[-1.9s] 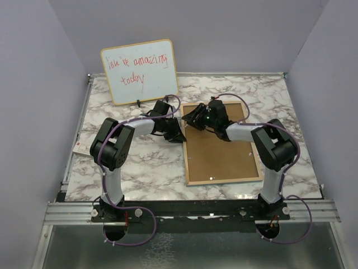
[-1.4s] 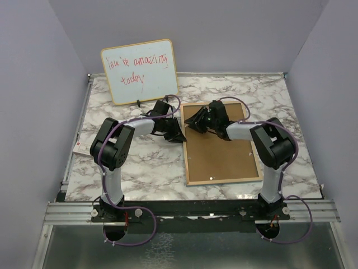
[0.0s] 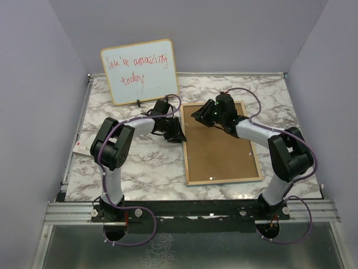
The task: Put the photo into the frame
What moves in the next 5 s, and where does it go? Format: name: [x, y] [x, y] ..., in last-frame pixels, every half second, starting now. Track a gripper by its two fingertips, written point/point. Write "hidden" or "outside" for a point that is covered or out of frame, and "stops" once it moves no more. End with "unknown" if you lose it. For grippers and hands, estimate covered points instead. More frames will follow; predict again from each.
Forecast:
robot's right gripper: [193, 115]/[197, 118] [224, 104]/[228, 108] [219, 103]/[223, 108] [218, 100]/[222, 105] [214, 99]/[218, 104] [219, 101]/[223, 105] [216, 102]/[219, 105] [214, 100]/[216, 103] [216, 92]/[220, 100] [227, 107]/[233, 113] [231, 117]/[238, 122]

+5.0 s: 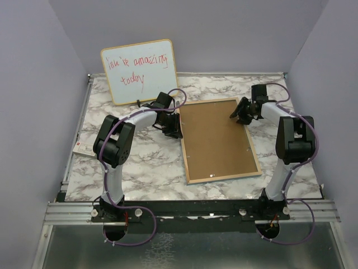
robot's right gripper: [231, 117]/[238, 122] [234, 115]/[240, 119] [235, 116]/[241, 118] [239, 110]/[245, 113] [237, 138]/[244, 142] [239, 142]/[245, 146] [243, 142]/[249, 146] [244, 144]/[250, 147] [247, 143]/[253, 147] [251, 142]/[261, 147] [251, 151]/[258, 154]

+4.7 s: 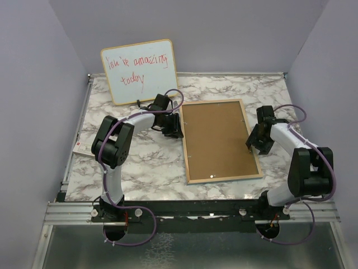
robot's left gripper: [178, 137]/[182, 136] [178, 137]/[182, 136] [178, 137]/[183, 136] [174, 139]/[184, 137] [177, 149]/[183, 148] [180, 148]/[185, 146] [181, 148]/[186, 146] [181, 148]/[186, 146] [182, 148]/[188, 146] stops
robot's right gripper: [250, 148]/[260, 153] [252, 151]/[258, 154] [251, 149]/[259, 154] [233, 143]/[240, 147] [205, 165]/[209, 166] [208, 172]/[211, 172] [209, 175]/[212, 175] [212, 176]/[216, 176] [211, 177]/[215, 177] [213, 177]/[216, 177] [217, 173]/[223, 174]

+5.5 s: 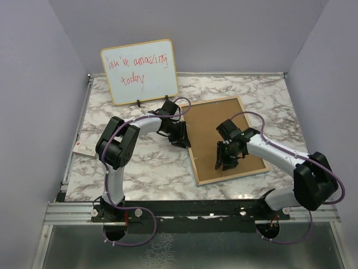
blue wooden picture frame with photo: [222, 140] [222, 140] [222, 140] [222, 140] [222, 140] [215, 137] [205, 133] [201, 136] [196, 132] [175, 119] [168, 112]
robot's left gripper: [185, 147]/[189, 146] [183, 146]/[189, 145] [166, 136]/[177, 135] [143, 135]/[157, 130] [144, 137]/[157, 132] [153, 145]/[166, 140] [165, 145]/[177, 141] [175, 146]/[177, 144] [171, 136]/[173, 134] [158, 111]/[161, 110] [160, 99]/[164, 100]
robot's right gripper: [216, 168]/[223, 169] [216, 167]/[221, 168] [202, 138]/[208, 139] [183, 138]/[190, 137] [188, 145]/[194, 144] [184, 139]/[185, 138] [171, 130]/[172, 130] [169, 130]/[170, 131] [173, 111]/[186, 115] [185, 92]/[201, 97] [181, 83]/[198, 93]

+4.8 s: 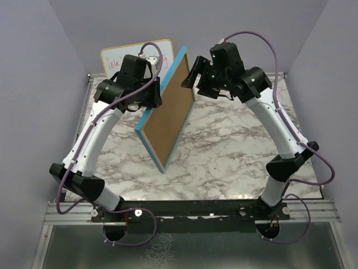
blue wooden picture frame with photo: [167, 111] [171, 113] [178, 116] [188, 123] [197, 129] [199, 137] [198, 143] stops
robot's left gripper: [157, 102]/[161, 102] [167, 100]/[171, 102] [175, 106]/[179, 108] [184, 103]/[201, 114] [194, 94]/[211, 104] [162, 123]/[180, 123] [152, 136]/[170, 135] [158, 138]/[172, 136] [158, 137]/[171, 134] [144, 119]/[162, 116] [111, 114]/[133, 107]
robot's right gripper: [183, 85]/[198, 92] [184, 74]/[198, 87] [185, 87]/[199, 99] [201, 96]/[211, 103] [225, 114]/[229, 117] [229, 125]/[232, 127] [233, 134]/[235, 136] [233, 132]/[238, 136] [238, 132]/[245, 137] [256, 122]/[267, 131] [281, 115]/[299, 128]

